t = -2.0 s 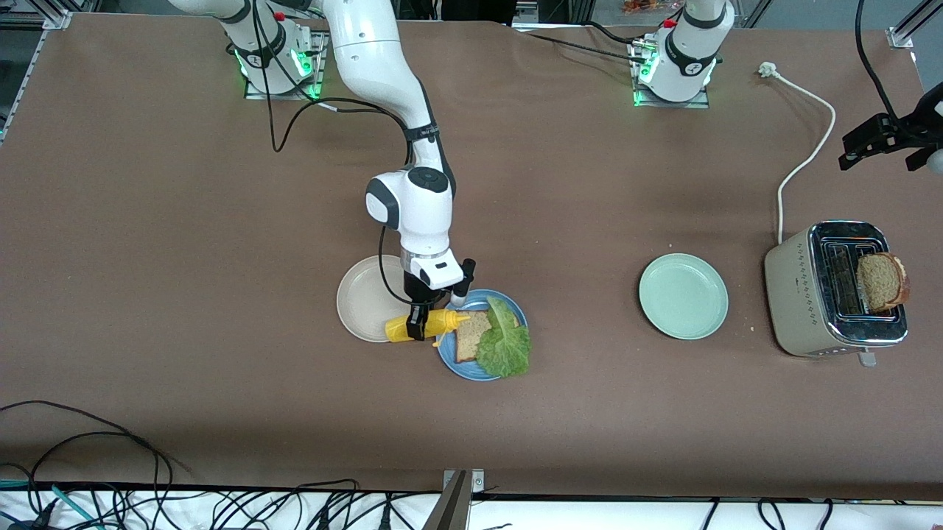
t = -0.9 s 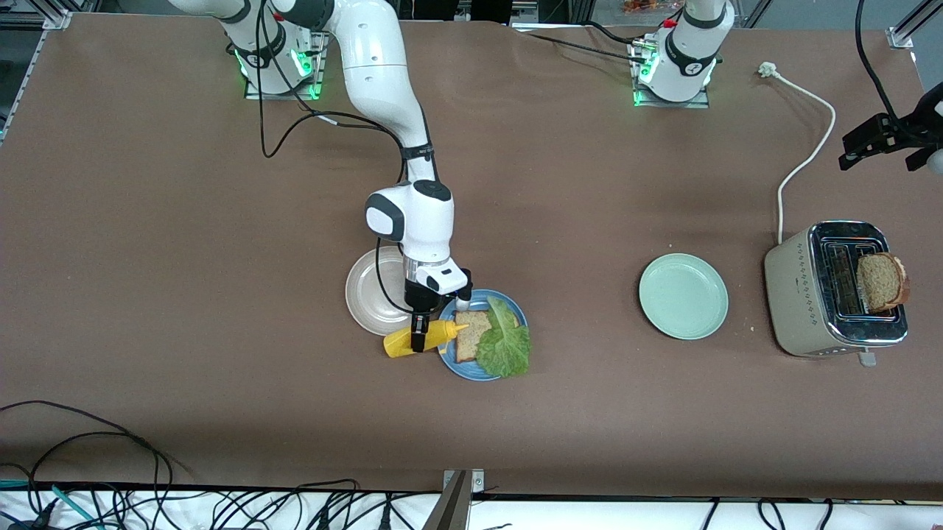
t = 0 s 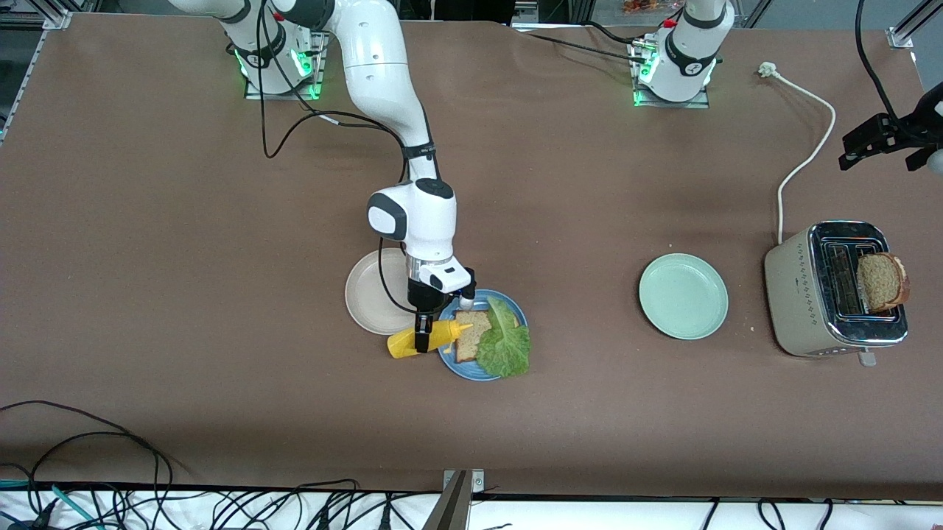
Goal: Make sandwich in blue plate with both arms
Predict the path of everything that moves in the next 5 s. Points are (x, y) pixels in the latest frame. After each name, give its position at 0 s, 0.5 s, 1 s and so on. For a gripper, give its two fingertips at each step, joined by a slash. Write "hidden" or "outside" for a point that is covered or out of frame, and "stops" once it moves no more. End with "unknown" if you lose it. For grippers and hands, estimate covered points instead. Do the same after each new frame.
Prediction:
yellow mustard bottle: (424, 339) (423, 337) (413, 322) (381, 304) (292, 297) (238, 292) (215, 285) (221, 284) (246, 289) (254, 293) (255, 295)
robot's left gripper: (843, 164)/(906, 165) (843, 164)/(906, 165) (840, 168)/(902, 169) (837, 198)/(895, 197) (867, 222)/(923, 224) (875, 237)/(930, 238) (891, 247)/outside (891, 254)/outside (880, 268)/(932, 272) (888, 270)/(920, 273) (895, 272)/(908, 273)
robot's right gripper: (422, 354)/(423, 350) (422, 355)/(422, 351) (410, 340)/(412, 336) (378, 317)/(382, 313) (290, 305)/(296, 300) (249, 297)/(254, 291) (232, 289)/(236, 284) (241, 291)/(244, 285) (266, 295)/(268, 289) (274, 298)/(275, 293) (275, 300)/(277, 292)

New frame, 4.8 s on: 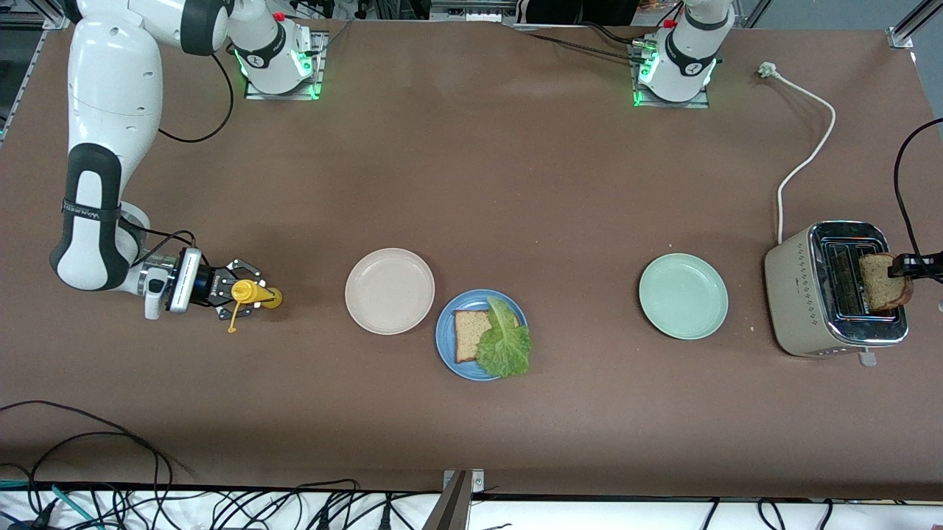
toasted bread slice: (884, 281) (884, 283) (885, 283) (891, 280) (899, 269) (907, 257) (838, 263) (760, 271) (663, 273) (563, 287) (497, 310)
robot's left gripper: (892, 271)/(913, 273) (898, 272)/(905, 273) (900, 273)/(905, 273) (918, 267)/(923, 267) (935, 248)/(940, 249) outside (912, 241)/(918, 242) (801, 258)/(805, 259) (688, 253)/(691, 254) (591, 277)/(594, 278) (517, 297)/(520, 297)
robot's right gripper: (275, 299)/(277, 293) (273, 305)/(277, 287) (266, 313)/(275, 277) (256, 314)/(267, 277) (244, 316)/(256, 278) (218, 323)/(231, 284) (192, 322)/(204, 281) (197, 316)/(212, 277) (215, 310)/(235, 273) (212, 310)/(232, 274) (212, 312)/(229, 278)

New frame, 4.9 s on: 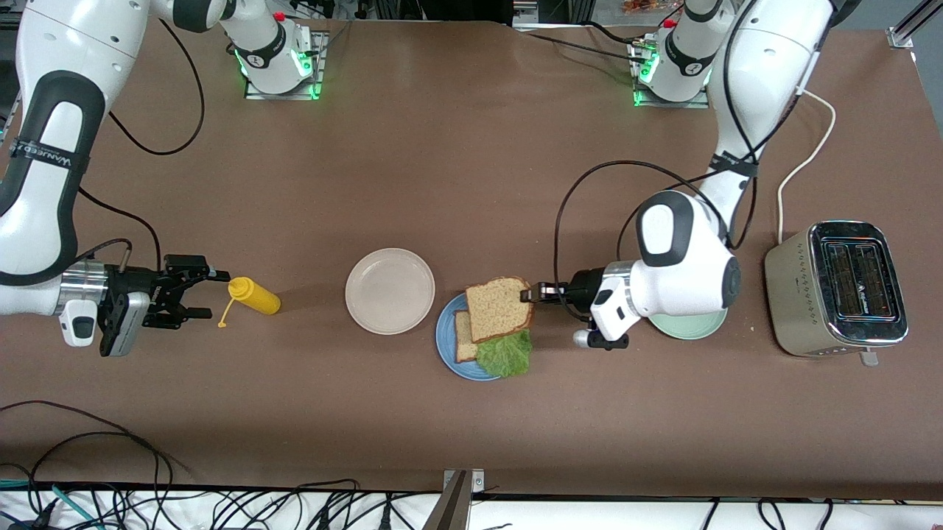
robot's left gripper: (522, 295)/(525, 296) (509, 301)/(511, 301) (507, 303)/(510, 303) (515, 309)/(527, 311) (513, 309)/(541, 314) (529, 319)/(557, 323) (607, 300)/(636, 307) (689, 254)/(733, 270) (751, 209)/(804, 224) (785, 164)/(845, 178) (795, 128)/(857, 132)
robot's right gripper: (212, 311)/(229, 277) (219, 316)/(236, 283) (214, 310)/(236, 278) (200, 291)/(236, 266) (168, 290)/(216, 270) (176, 289)/(225, 275) (158, 266)/(210, 259) (133, 223)/(190, 220) (112, 204)/(173, 202) (96, 201)/(159, 200) (98, 199)/(161, 199)

